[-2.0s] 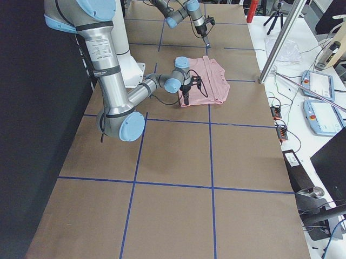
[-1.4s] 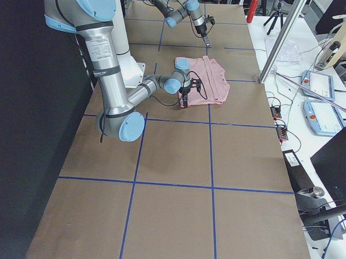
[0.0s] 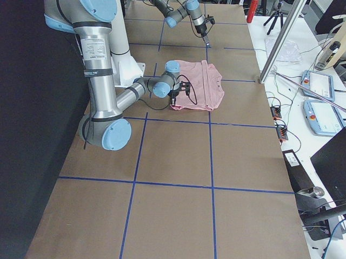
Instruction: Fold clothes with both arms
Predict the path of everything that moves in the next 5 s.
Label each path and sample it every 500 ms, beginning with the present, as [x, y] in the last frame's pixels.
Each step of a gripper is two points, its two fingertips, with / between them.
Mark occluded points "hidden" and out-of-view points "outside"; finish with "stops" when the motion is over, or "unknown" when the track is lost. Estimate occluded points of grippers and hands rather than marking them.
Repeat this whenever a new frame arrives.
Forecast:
pink shirt: [196, 86] [188, 89] [179, 91] [171, 94] [171, 94] [171, 94] [171, 94] [171, 94] [171, 94] [171, 93] [176, 91]
robot's left gripper: [206, 43]/[208, 48] [206, 43]/[208, 48] [201, 45]/[203, 50] [180, 56]/[182, 61] [173, 60]/[176, 66] [172, 61]/[175, 68] [171, 62]/[174, 68] [171, 63]/[174, 69] [172, 66]/[173, 68] [172, 67]/[172, 67] [184, 61]/[184, 62]
robot's right gripper: [173, 106]/[173, 106] [145, 105]/[145, 105] [134, 94]/[133, 99] [152, 79]/[150, 91] [163, 76]/[160, 88] [164, 76]/[162, 88] stops

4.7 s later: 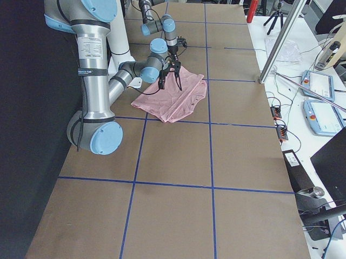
pink shirt: [171, 93] [179, 89] [186, 86] [192, 84] [199, 82] stops
robot's left gripper: [176, 65]/[176, 65] [193, 60]/[193, 60] [214, 61]/[214, 61] [225, 62]/[225, 62] [227, 63]/[228, 65] [223, 58]/[226, 64] [199, 48]/[202, 53] [171, 56]/[176, 61] [163, 60]/[168, 66] [164, 63]/[169, 69] [164, 63]/[169, 69]
robot's right gripper: [165, 76]/[163, 89] [166, 76]/[163, 88] [167, 76]/[164, 89] [167, 76]/[165, 89] [168, 76]/[165, 89] [171, 77]/[168, 90] [173, 79]/[170, 91] stops

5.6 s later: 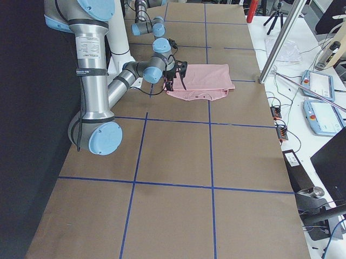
robot's right gripper: [175, 78]/[172, 91] [175, 79]/[172, 91] [175, 79]/[172, 91] [176, 78]/[173, 90] [179, 76]/[174, 86] [178, 76]/[172, 85] [175, 81]/[169, 89] [169, 83]/[163, 91] [170, 84]/[164, 92] [170, 85]/[164, 93] [169, 88]/[165, 93]

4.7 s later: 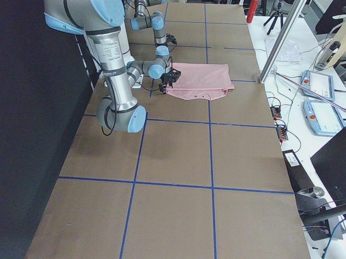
robot's left gripper: [166, 64]/[166, 64] [166, 64]/[166, 64] [166, 63]/[166, 64] [165, 63]/[165, 63] [160, 59]/[160, 59] [153, 57]/[153, 57] [161, 54]/[161, 54] [171, 56]/[171, 56] [187, 57]/[187, 57] [207, 59]/[207, 59] [212, 58]/[216, 61]
robot's right gripper: [170, 86]/[164, 94] [168, 90]/[167, 92] [168, 89]/[167, 89] [168, 87]/[168, 87] [163, 84]/[163, 84] [156, 78]/[156, 79] [164, 78]/[164, 78] [175, 77]/[175, 77] [189, 77]/[189, 78] [214, 84]/[214, 85] [226, 80]/[223, 85]

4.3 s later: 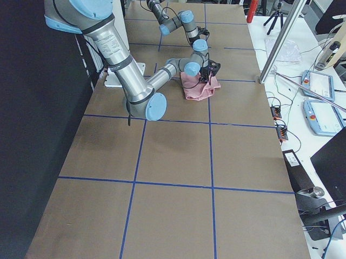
pink shirt: [200, 83] [202, 83] [205, 83] stops
robot's left gripper: [201, 59]/[201, 59] [213, 59]/[214, 60] [211, 56]/[216, 60] [218, 39]/[221, 43] [219, 11]/[219, 16] outside outside outside outside stops
robot's right gripper: [206, 82]/[206, 82] [223, 82]/[222, 85] [232, 77]/[226, 87] [243, 82]/[240, 93] [238, 107]/[242, 119] [219, 131]/[223, 148] [208, 141]/[210, 159] [200, 147]/[201, 165] [198, 150]/[199, 169] [197, 158]/[197, 176] [194, 164]/[194, 183]

